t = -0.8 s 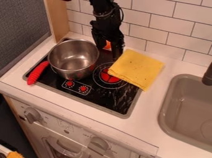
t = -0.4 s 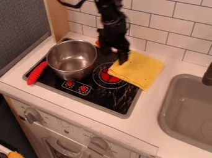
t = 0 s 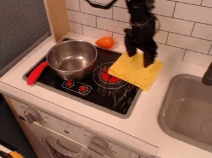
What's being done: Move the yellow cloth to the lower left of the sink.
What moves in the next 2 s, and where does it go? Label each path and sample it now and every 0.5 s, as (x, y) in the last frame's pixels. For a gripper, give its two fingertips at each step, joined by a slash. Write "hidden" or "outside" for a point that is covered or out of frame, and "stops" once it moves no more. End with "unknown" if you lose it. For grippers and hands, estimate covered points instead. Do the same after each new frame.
yellow cloth: (136, 69) (133, 72) (131, 80) (128, 94) (126, 109)
black robot gripper: (131, 56)/(147, 67) (132, 64)/(148, 75) (133, 73)/(149, 86) (133, 82)/(151, 97) (133, 91)/(154, 109)

